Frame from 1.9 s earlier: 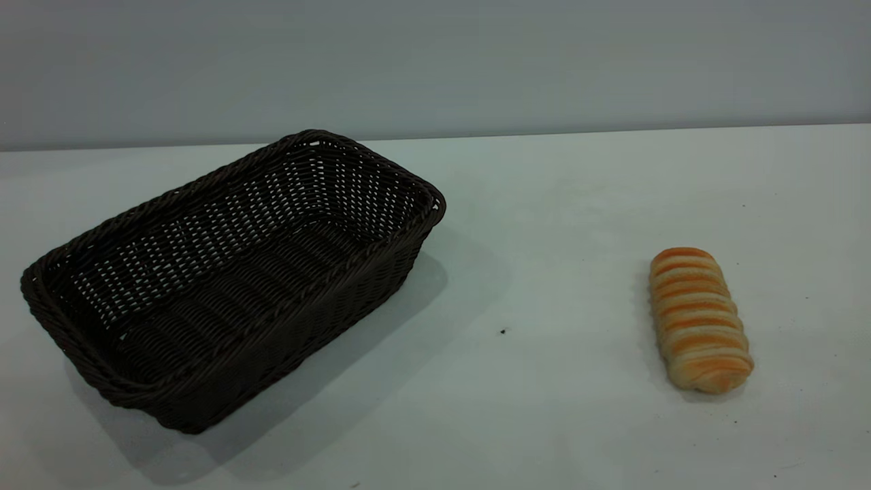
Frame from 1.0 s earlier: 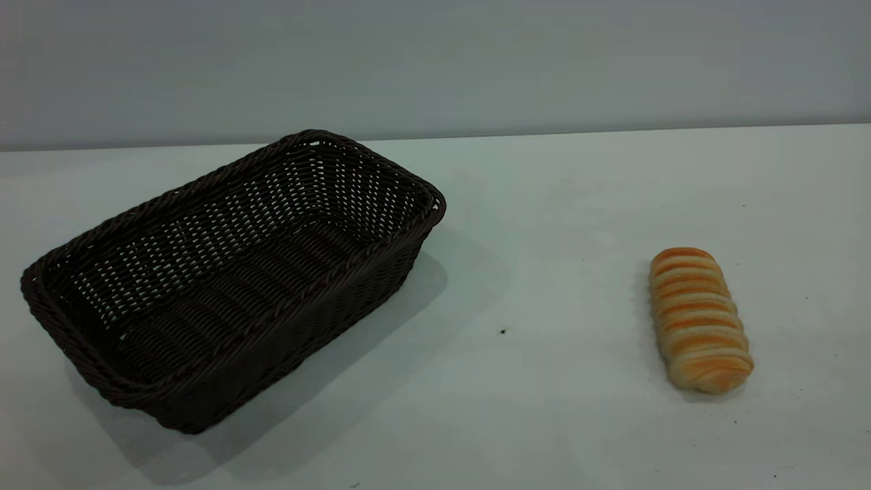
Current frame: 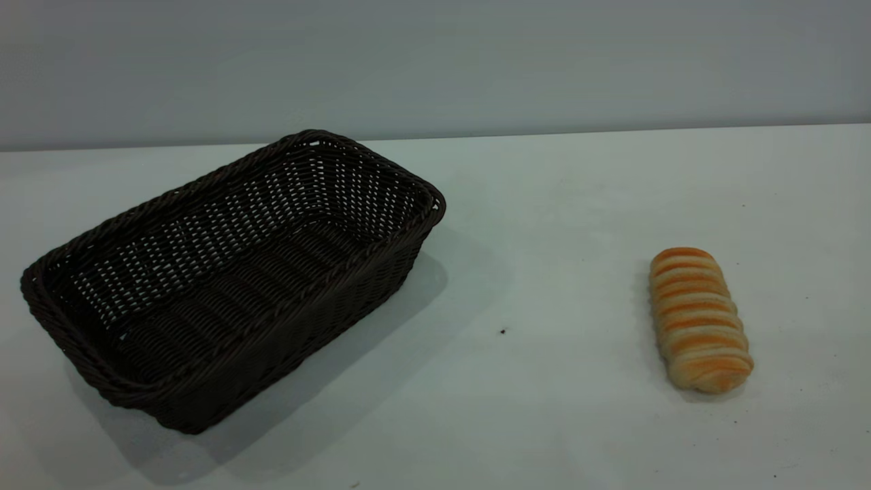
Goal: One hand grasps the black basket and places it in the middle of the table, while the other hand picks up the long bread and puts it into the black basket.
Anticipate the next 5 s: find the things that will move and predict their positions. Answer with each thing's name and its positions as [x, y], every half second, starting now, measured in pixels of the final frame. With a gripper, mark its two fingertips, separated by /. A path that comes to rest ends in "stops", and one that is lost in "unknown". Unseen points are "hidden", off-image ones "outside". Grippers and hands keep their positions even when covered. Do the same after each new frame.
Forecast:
black wicker basket: [234, 278] [234, 278] [234, 278] [234, 278] [247, 278] [289, 278] [330, 279] [365, 289] [381, 300] stops
robot's left gripper: outside outside outside outside/[43, 268] [31, 342]/[98, 321] [70, 365]/[130, 345] [126, 311]/[143, 307] [215, 281]/[229, 279] [212, 301]/[237, 296] [188, 253]/[249, 240] [110, 133]/[178, 128]
robot's right gripper: outside outside outside outside outside outside outside outside outside [789, 210]/[855, 205] [730, 257]/[789, 251]

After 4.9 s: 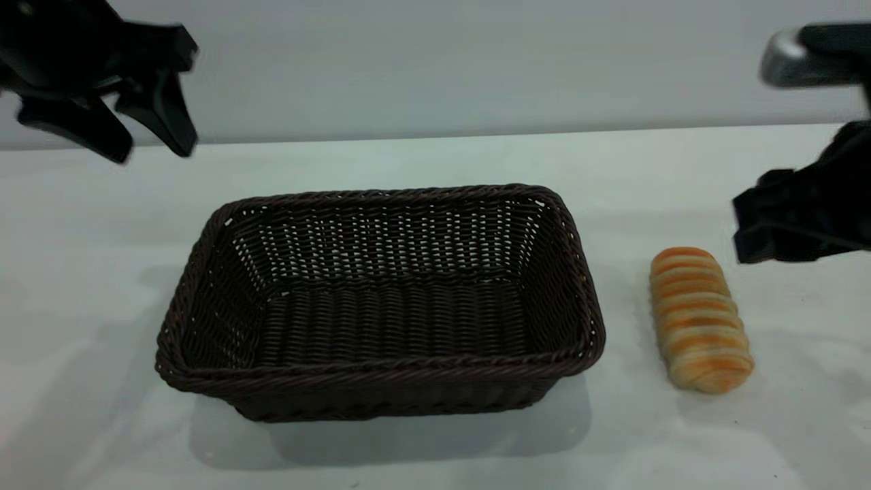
long striped bread: [700, 320] [700, 320] [707, 318] [661, 246] [559, 192] [494, 252] [475, 314] stops
robot's left gripper: [127, 148]/[193, 143] [65, 67]/[138, 60] [37, 53]/[114, 45] [37, 54]/[114, 46] outside outside outside outside outside outside outside
robot's right gripper: [745, 250]/[807, 244] [666, 299]/[717, 289] [693, 330]/[706, 327] [694, 188]/[699, 187] [527, 187]/[531, 184] [481, 251]/[499, 238] [563, 161]/[592, 145] outside outside outside outside

